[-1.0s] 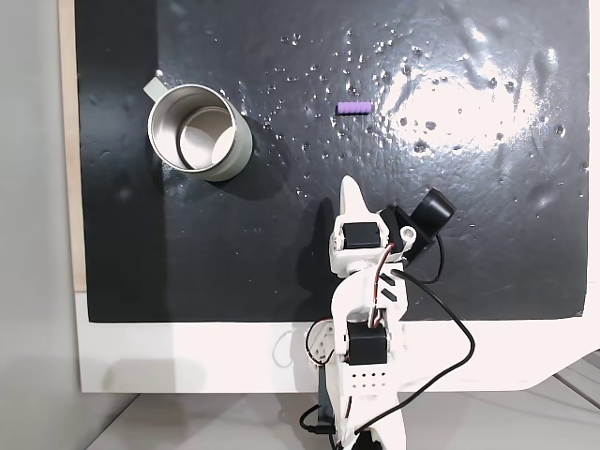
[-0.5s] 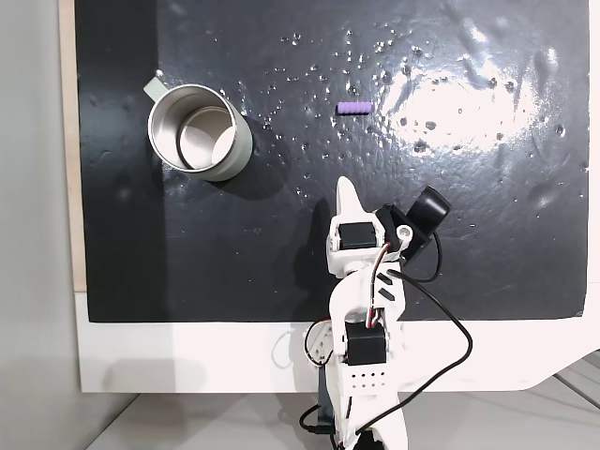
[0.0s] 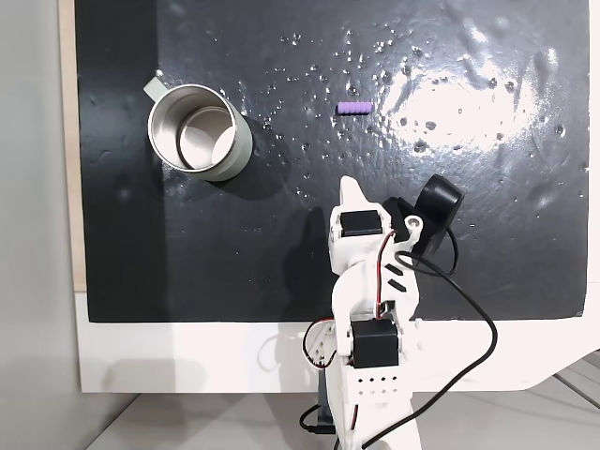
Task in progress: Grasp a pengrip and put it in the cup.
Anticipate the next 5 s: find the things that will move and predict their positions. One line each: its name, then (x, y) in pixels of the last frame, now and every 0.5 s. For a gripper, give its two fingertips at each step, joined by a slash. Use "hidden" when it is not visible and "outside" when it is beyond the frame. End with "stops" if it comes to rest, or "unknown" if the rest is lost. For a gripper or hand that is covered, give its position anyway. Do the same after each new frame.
purple ribbed pen grip: (354, 108) (354, 108) hidden hidden hidden hidden (355, 108) (356, 107) (348, 98) (341, 99) hidden
gripper: (353, 181)/(353, 181) (346, 145)/(348, 108) (352, 124)/(358, 79) (349, 132)/(352, 92) (349, 133)/(351, 96) (363, 128)/(365, 94) (361, 126)/(362, 109) (362, 119)/(362, 118) (359, 106)/(359, 104) (326, 107)/(326, 105) (255, 96)/(254, 94)

